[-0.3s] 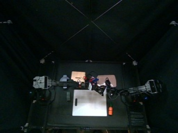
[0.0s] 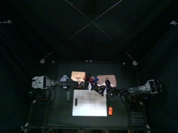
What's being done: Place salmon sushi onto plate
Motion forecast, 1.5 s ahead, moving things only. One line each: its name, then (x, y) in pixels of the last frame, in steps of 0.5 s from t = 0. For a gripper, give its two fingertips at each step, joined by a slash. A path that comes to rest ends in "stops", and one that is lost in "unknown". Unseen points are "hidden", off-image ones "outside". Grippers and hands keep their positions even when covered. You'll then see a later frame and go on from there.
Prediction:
left gripper: (98, 86)/(98, 89) (95, 82)/(95, 85) (93, 81)/(92, 84) (90, 81)/(89, 83)
right gripper: (102, 96)/(94, 89) (105, 95)/(98, 90) (105, 91)/(100, 86) (104, 88)/(100, 84)

